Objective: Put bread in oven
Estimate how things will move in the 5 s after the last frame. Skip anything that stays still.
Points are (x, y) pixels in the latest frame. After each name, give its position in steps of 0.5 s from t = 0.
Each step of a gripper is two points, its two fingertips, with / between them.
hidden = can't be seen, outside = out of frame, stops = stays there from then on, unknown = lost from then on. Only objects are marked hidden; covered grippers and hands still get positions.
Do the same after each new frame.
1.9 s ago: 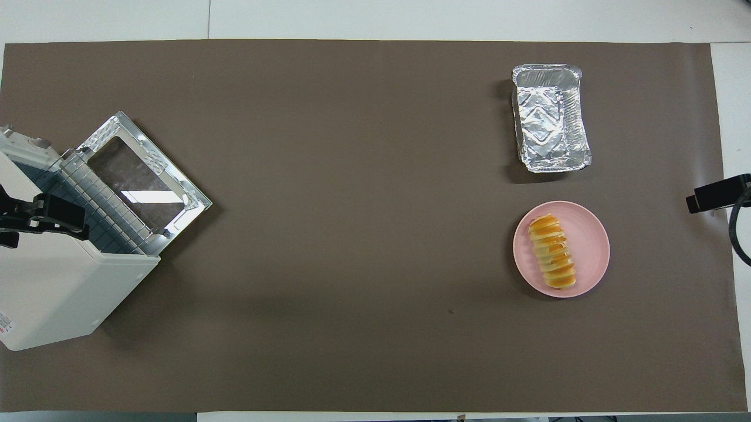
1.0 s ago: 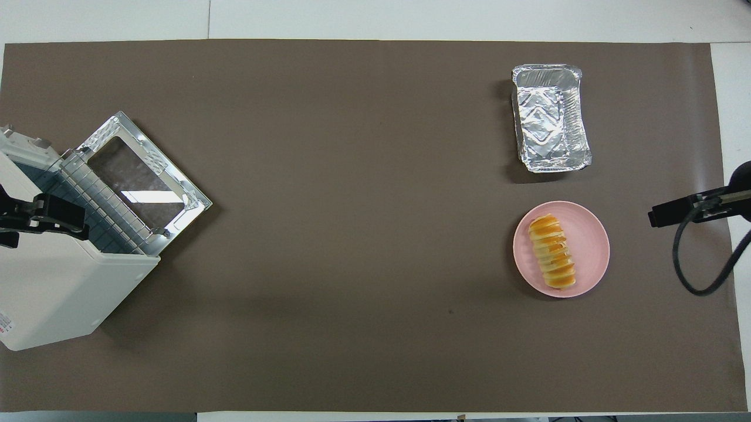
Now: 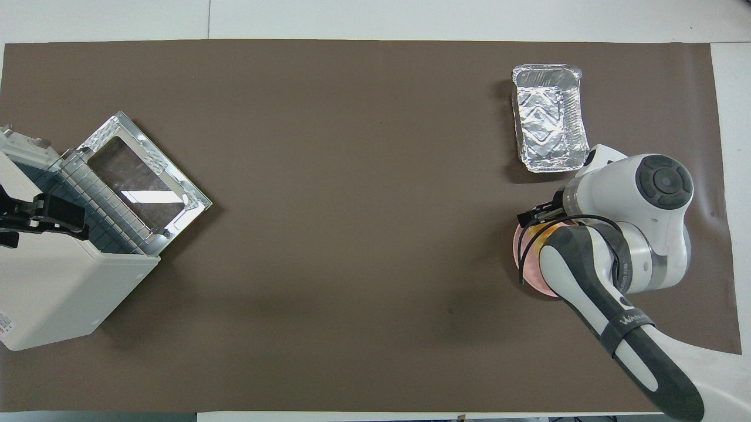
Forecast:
golden bread roll: (553, 252) (553, 252) (553, 252) (553, 252) (553, 254) (562, 230) (567, 179) (565, 136) (560, 124) (553, 119) (543, 117)
robot's right gripper: (564, 204)/(525, 218) (563, 207)/(526, 224) (567, 212)/(531, 230) (563, 216)/(533, 232) (549, 225)/(542, 228) (559, 206)/(555, 208) (565, 147)/(561, 149) (563, 104)/(559, 105) (560, 94)/(556, 95) (555, 93)/(551, 95) (558, 86)/(541, 90)

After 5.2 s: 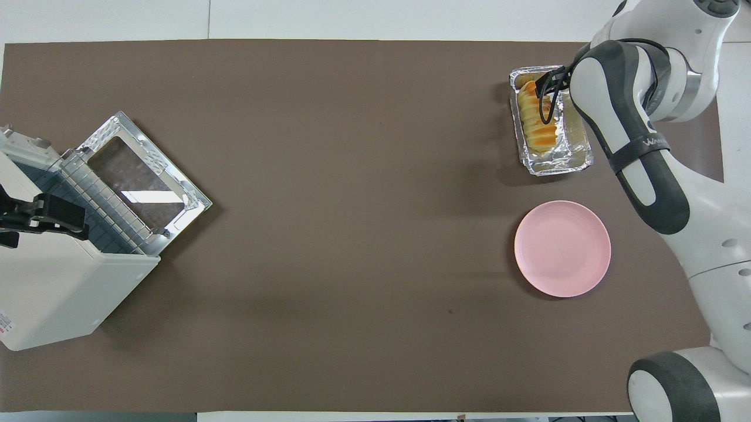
golden bread roll: (537, 116) (536, 115) (536, 115) (536, 119) (526, 125) (438, 127) (340, 166) (315, 189) (316, 200) stops
aluminium foil tray: (550, 121) (549, 121) (549, 121) (550, 124) (540, 130) (445, 133) (344, 171) (318, 196) (319, 207) stops
robot's right gripper: (569, 86)/(539, 93) (601, 91)/(562, 103) (593, 109)/(564, 120) (573, 116)/(572, 116) (574, 120)/(573, 120) (482, 124)/(481, 124) (368, 167)/(367, 167) (349, 192)/(348, 192) (356, 203)/(344, 202) (385, 195)/(342, 190) (499, 148)/(452, 144)

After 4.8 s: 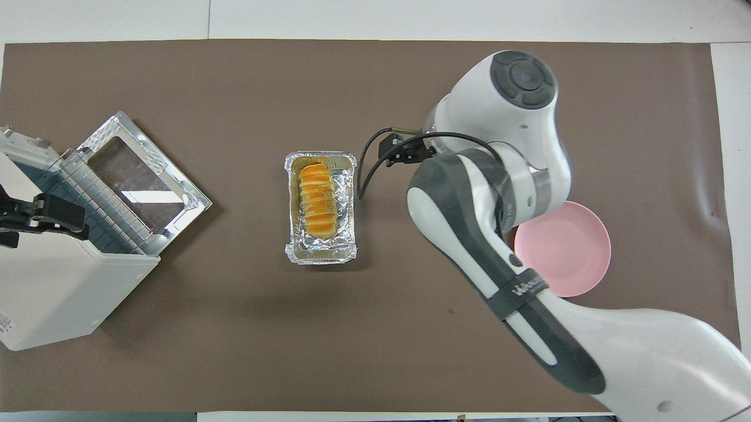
golden bread roll: (317, 200) (317, 200) (317, 200) (317, 200) (317, 200) (317, 200) (317, 200) (308, 199) (218, 176) (114, 179) (93, 198)
aluminium foil tray: (320, 207) (320, 207) (320, 207) (320, 207) (320, 207) (320, 207) (320, 207) (311, 205) (221, 180) (117, 182) (98, 197)
robot's left gripper: (81, 232)/(14, 240) (98, 234)/(31, 239) (125, 202)/(59, 216) (289, 186)/(237, 202) (352, 190)/(308, 202) (374, 214)/(335, 221) (360, 222)/(344, 225) (350, 217)/(349, 217) (268, 173)/(268, 174) (150, 163)/(149, 163) (134, 183)/(134, 184)
robot's right gripper: (434, 171)/(389, 163) (564, 135)/(516, 135) (668, 145)/(613, 153) (707, 182)/(647, 191) (727, 189)/(663, 199) (744, 184)/(678, 189) (745, 185)/(679, 189) (743, 185)/(677, 189) (742, 185)/(677, 189) (737, 185)/(672, 190) (736, 189)/(671, 194)

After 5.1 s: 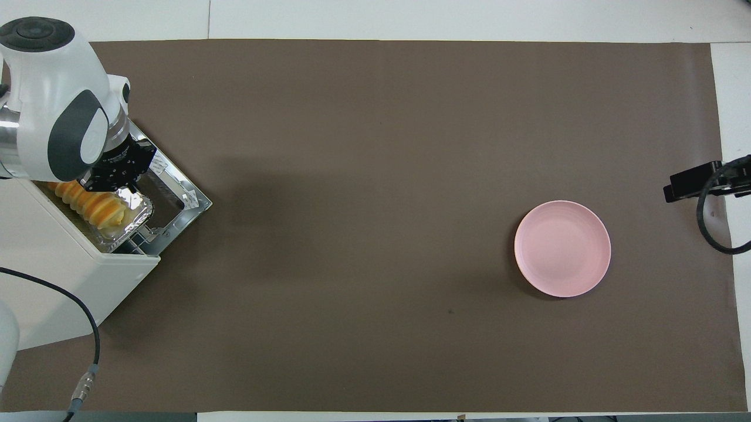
golden bread roll: (89, 202) (84, 213) (82, 217) stops
aluminium foil tray: (94, 200) (88, 209) (85, 213) stops
robot's left gripper: (132, 187)/(131, 187) (125, 201)/(125, 201) (114, 204)/(114, 205) (109, 201)/(95, 209) (101, 150)/(51, 183) (106, 157)/(49, 188) (91, 170)/(27, 187) (113, 193)/(47, 205) (115, 195)/(51, 203) (94, 197)/(30, 200) (88, 196)/(25, 201)

